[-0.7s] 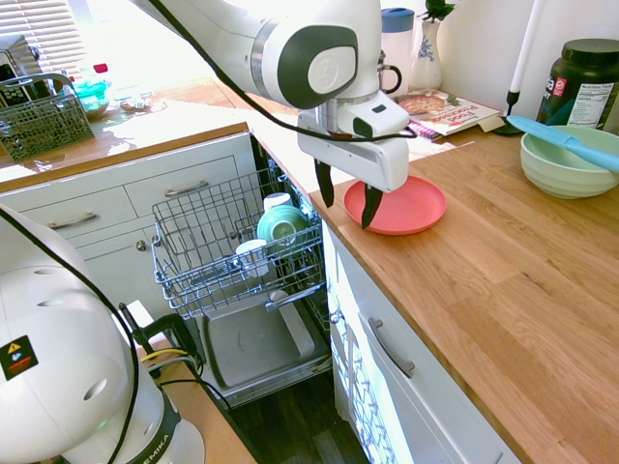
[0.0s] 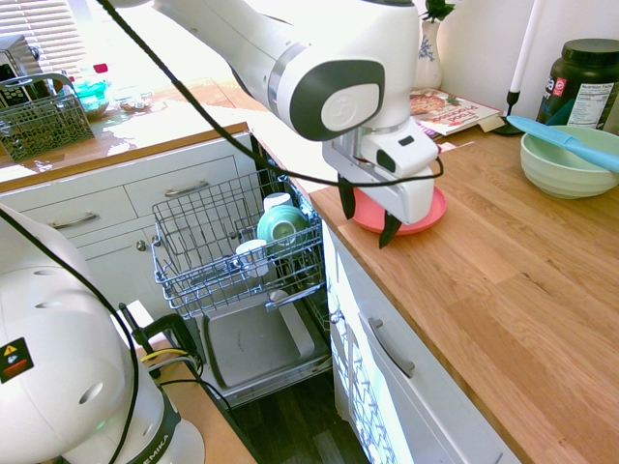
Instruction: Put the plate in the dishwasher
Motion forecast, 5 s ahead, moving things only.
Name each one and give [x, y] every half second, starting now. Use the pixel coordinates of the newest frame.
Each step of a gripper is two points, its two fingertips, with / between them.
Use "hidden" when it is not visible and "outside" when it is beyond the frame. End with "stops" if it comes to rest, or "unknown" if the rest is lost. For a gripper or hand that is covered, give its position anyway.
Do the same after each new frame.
red plate: [396, 205] [396, 205] [396, 205] [396, 205] [394, 206] [381, 209] [368, 202] [283, 171] [198, 139] [218, 176] [216, 212]
robot gripper: [349, 218]/[380, 247] [365, 213]/[394, 247] [380, 208]/[407, 246] [387, 212]/[410, 244] [393, 223]/[404, 239] [397, 230]/[399, 235] [403, 210]/[406, 218] [308, 156]/[308, 162] [212, 102]/[210, 106] [214, 138]/[213, 143] [211, 180]/[208, 184]

